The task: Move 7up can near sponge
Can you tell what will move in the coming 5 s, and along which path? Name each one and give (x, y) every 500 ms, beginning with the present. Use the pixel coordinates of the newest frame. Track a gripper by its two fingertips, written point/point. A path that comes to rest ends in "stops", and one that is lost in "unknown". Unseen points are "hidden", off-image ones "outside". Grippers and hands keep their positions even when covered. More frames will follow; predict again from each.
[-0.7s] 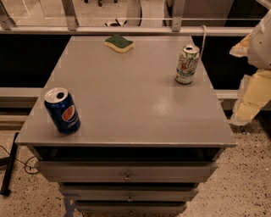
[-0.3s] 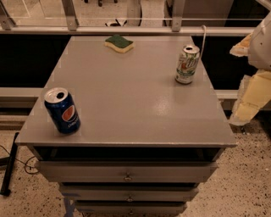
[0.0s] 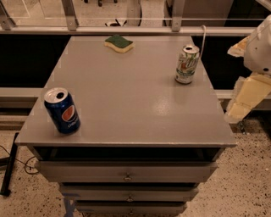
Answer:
green and white 7up can: (187, 64) (187, 64) (187, 64) (187, 64) (187, 64) (187, 64) (187, 64) (186, 59) (184, 46) (180, 45) (166, 40)
white gripper with yellow fingers: (228, 120)/(229, 52) (220, 103)/(233, 44) (214, 87)/(238, 41) (206, 82)/(229, 45) (197, 78)/(219, 50) (188, 76)/(206, 52) (178, 74)/(193, 55) (176, 64)/(184, 53) (174, 52)/(183, 41) (170, 50)/(179, 39) (157, 45)/(166, 34)

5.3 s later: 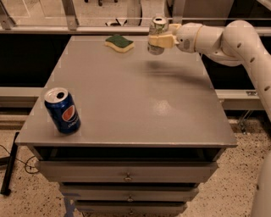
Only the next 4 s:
green and white 7up can: (158, 36) (150, 34) (145, 34) (140, 35) (138, 36) stops
white gripper with yellow fingers: (149, 40)/(158, 30) (141, 38)/(150, 29) (136, 38)/(144, 29) (131, 38)/(140, 30) (129, 39)/(138, 31) (129, 40)/(140, 29) (127, 43)/(145, 27) (137, 47)/(163, 25) (156, 46)/(181, 21)

